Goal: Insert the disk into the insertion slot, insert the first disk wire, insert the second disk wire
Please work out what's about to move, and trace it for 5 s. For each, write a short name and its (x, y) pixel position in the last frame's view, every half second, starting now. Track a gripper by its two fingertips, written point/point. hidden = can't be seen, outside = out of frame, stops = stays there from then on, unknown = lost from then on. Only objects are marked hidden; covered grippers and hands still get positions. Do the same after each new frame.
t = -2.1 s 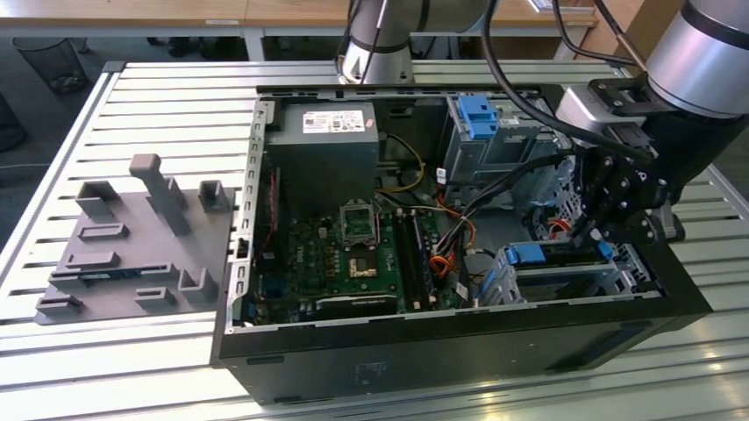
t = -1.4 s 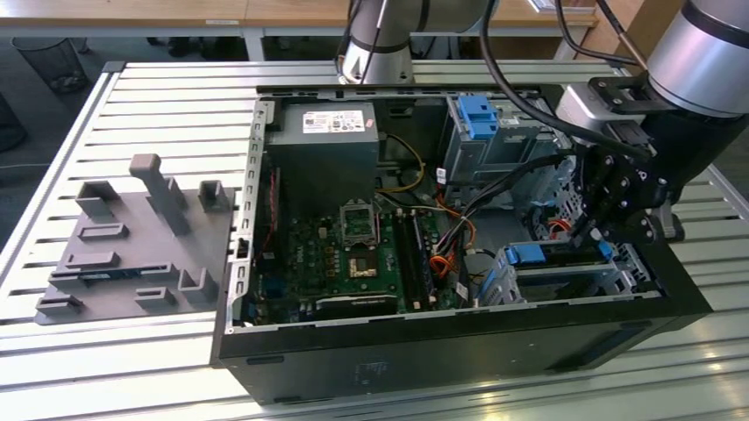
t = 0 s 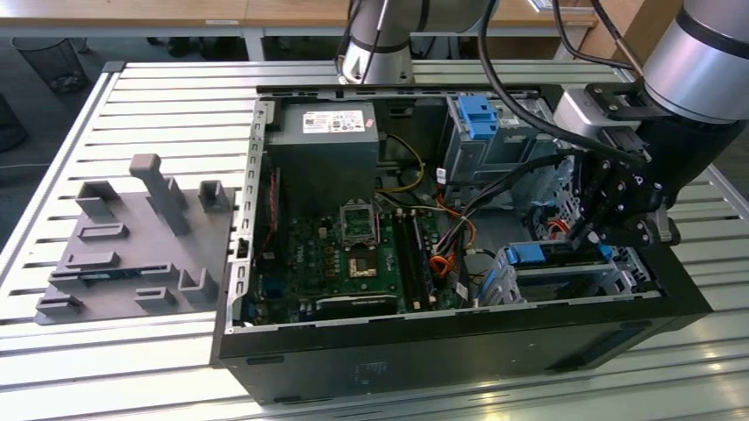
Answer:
gripper: (579, 241)/(582, 247) (578, 241)/(581, 247) (579, 236)/(585, 247) (581, 234)/(587, 244) (584, 238)/(585, 238) (586, 236)/(586, 237) (586, 235)/(586, 236) (586, 235)/(587, 235) (585, 234)/(585, 235) (581, 234)/(582, 234) (576, 232)/(577, 232)

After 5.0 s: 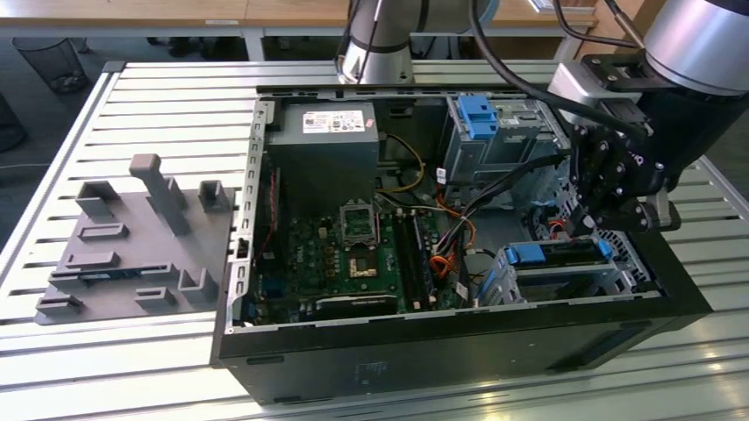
gripper: (576, 232)/(577, 232) (573, 227)/(573, 227) (564, 225)/(564, 226) (557, 222)/(557, 223) (553, 214)/(554, 215) (548, 204)/(548, 205) stops

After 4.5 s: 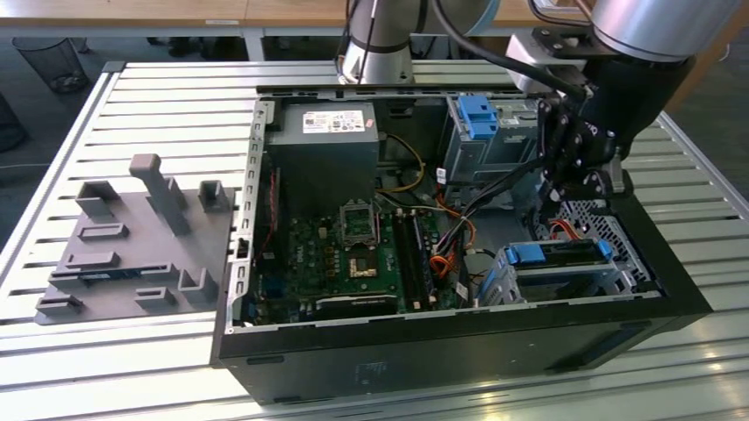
gripper: (544, 208)/(545, 208) (545, 208)/(546, 209) (545, 207)/(548, 212) (544, 204)/(548, 209) (544, 205)/(550, 215) (546, 210)/(552, 220) (549, 215)/(555, 226) stops

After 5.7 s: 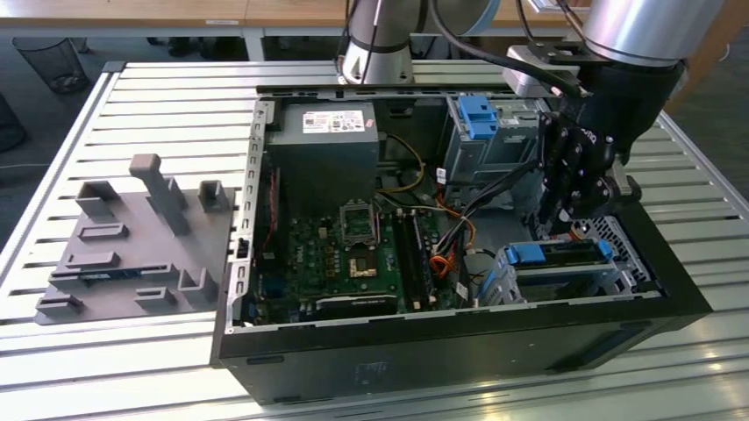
gripper: (547, 217)/(556, 232) (547, 217)/(556, 232) (550, 222)/(552, 227) (550, 223)/(552, 226) (550, 224)/(552, 227) (551, 226)/(553, 229) (553, 231)/(555, 234) (554, 231)/(556, 234) (556, 235)/(558, 238) stops

